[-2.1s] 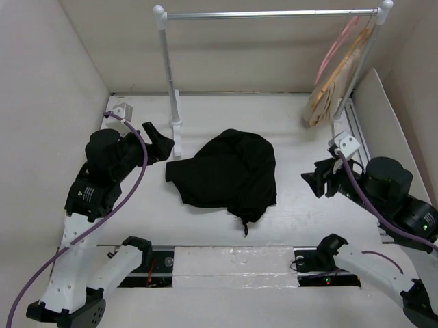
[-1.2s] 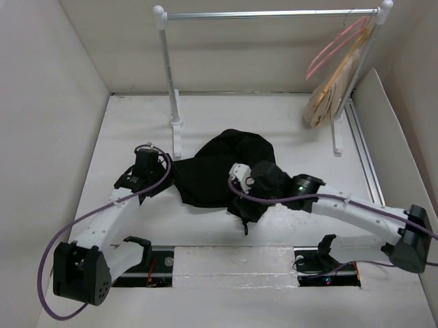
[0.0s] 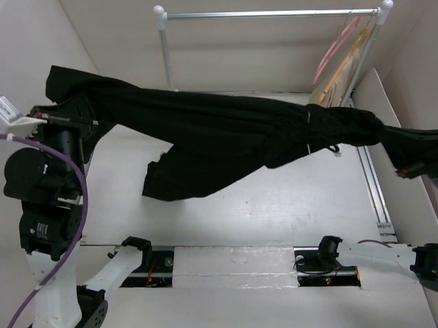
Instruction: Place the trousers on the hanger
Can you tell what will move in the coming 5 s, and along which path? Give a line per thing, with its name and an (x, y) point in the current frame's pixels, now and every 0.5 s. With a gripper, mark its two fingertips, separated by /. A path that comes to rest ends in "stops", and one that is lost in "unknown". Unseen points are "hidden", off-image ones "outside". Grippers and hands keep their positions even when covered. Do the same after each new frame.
black trousers: (222, 135) (202, 181) (209, 172) (205, 160) (185, 114) (232, 165) (239, 180) (237, 180) (242, 181) (249, 181) (252, 181)
robot's left gripper: (88, 90)/(89, 88) (164, 155)/(166, 155) (160, 127)/(162, 126) (133, 107)/(135, 106) (96, 58)/(98, 57) (176, 173)/(180, 171) (177, 185)/(193, 177) (166, 160)/(182, 153) (167, 178)/(168, 177) (159, 176)/(175, 166) (159, 151)/(175, 144)
robot's right gripper: (368, 123)/(368, 123) (322, 167)/(322, 167) (319, 153)/(319, 153) (310, 153)/(310, 153) (279, 69)/(279, 69) (333, 154)/(333, 154) (332, 158)/(338, 159) (297, 197)/(315, 200) (314, 198)/(314, 198) (326, 174)/(346, 182) (222, 215)/(230, 202)

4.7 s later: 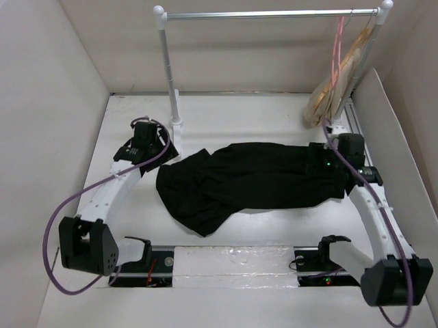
black trousers: (251, 181) (253, 181) (253, 181) (265, 197) (263, 201) (261, 204) (254, 203) (250, 202) (254, 200) stops
robot's left gripper: (159, 162)/(175, 154) (155, 142)/(170, 135) (152, 143)/(167, 136) (151, 149)/(166, 143) (164, 175)/(178, 169) (170, 174)/(171, 174) (141, 142)/(142, 141) (121, 133)/(123, 132) (118, 109)/(119, 108) (109, 157)/(110, 156) (133, 154)/(140, 148)
robot's right gripper: (301, 165)/(317, 165) (190, 232)/(198, 212) (201, 217)/(201, 217) (235, 266)/(235, 264) (237, 235)/(237, 235) (240, 223)/(242, 221) (260, 191)/(264, 188) (279, 174)/(287, 169) (278, 177)/(286, 172) (280, 184)/(289, 179) (280, 191)/(280, 191)

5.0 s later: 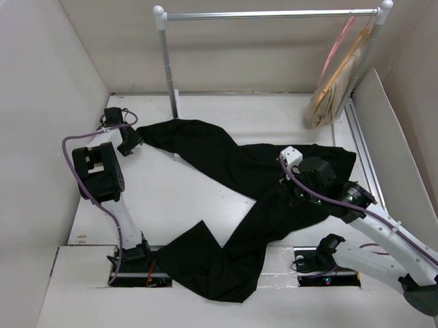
black trousers: (253, 198) (253, 198) (250, 198) (247, 198) (244, 198) (244, 198) (240, 197) stops
robot's left gripper: (133, 152)/(140, 145) (137, 137)/(139, 135) (120, 144)/(121, 143) (106, 177)/(113, 167) (126, 182)/(133, 175) (131, 182)/(134, 179) (126, 164)/(127, 163) (109, 137)/(118, 127) (173, 147)/(187, 140) (200, 169)/(214, 166) (185, 159)/(198, 153)
robot's right gripper: (279, 191)/(279, 191) (275, 183)/(276, 182) (277, 181)/(278, 180) (277, 186)/(279, 184) (276, 190)/(278, 188) (275, 192)/(277, 190) (275, 193)/(277, 191) (277, 192)/(283, 187) (303, 177)/(304, 177) (333, 160)/(348, 168) (340, 163)/(347, 167)

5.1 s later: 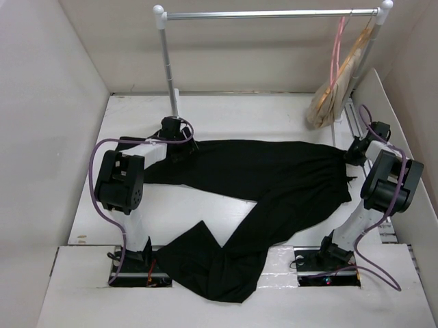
black trousers: (239, 194) (239, 193) (239, 193) (239, 193) (239, 192) (240, 190) (241, 186) (241, 183) (242, 180) (242, 180) (236, 180)
robot's left gripper: (185, 158)/(198, 151) (183, 156)/(197, 148) (170, 127)/(173, 126) (131, 97)/(137, 93) (138, 113)/(144, 110) (137, 116)/(143, 113) (146, 141)/(156, 137) (198, 188)/(207, 189) (214, 195)/(223, 198) (212, 193)/(214, 194) (147, 151)/(149, 150)
robot's right gripper: (345, 161)/(345, 161) (342, 142)/(357, 150) (256, 189)/(256, 189) (195, 270)/(196, 255) (197, 271)/(198, 267) (196, 253)/(196, 253) (234, 169)/(234, 168) (245, 164)/(245, 164) (271, 186)/(277, 181) (285, 185)/(294, 181) (294, 184)/(305, 180)

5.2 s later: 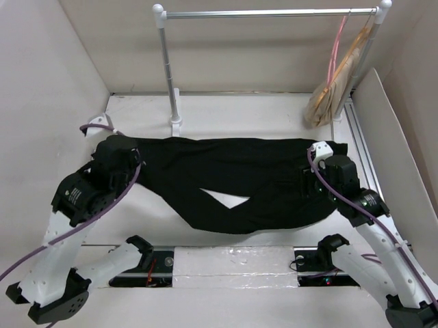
black trousers: (234, 180) (229, 173) (228, 170) (227, 174) (223, 181) (220, 184) (220, 184) (221, 184) (224, 182) (233, 183) (233, 184)
robot's left gripper: (131, 154)/(133, 153) (88, 125)/(90, 123) (94, 137)/(96, 136) (90, 160)/(91, 159) (73, 186)/(83, 178) (128, 168)/(144, 160) (125, 114)/(139, 104) (133, 126)/(147, 118) (135, 123)/(150, 116) (155, 154)/(170, 150) (165, 196)/(180, 192)
robot's right gripper: (296, 184)/(308, 180) (299, 180)/(311, 177) (324, 190)/(335, 193) (328, 195)/(333, 198) (343, 181)/(350, 187) (291, 168)/(291, 168) (194, 218)/(199, 205) (170, 225)/(174, 212) (166, 202)/(166, 202) (228, 263)/(227, 253) (223, 249)/(224, 230)

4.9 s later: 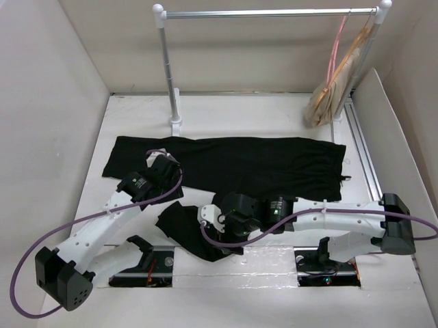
black trousers: (233, 184) (233, 184) (233, 184) (233, 184) (234, 181) (233, 177) (229, 176) (227, 179) stops
robot's left gripper: (164, 196)/(178, 193) (174, 201)/(185, 198) (176, 207)/(183, 205) (177, 213)/(181, 212) (176, 193)/(177, 192) (158, 124)/(159, 123) (111, 137)/(113, 135) (119, 158)/(120, 157) (105, 159)/(107, 158) stops
robot's right gripper: (223, 252)/(224, 233) (229, 225)/(235, 206) (246, 206)/(255, 188) (251, 207)/(260, 189) (249, 214)/(256, 196) (254, 203)/(261, 191) (288, 183)/(296, 179) (319, 190)/(334, 194) (332, 203)/(342, 211) (329, 194)/(336, 200) (337, 193)/(337, 193)

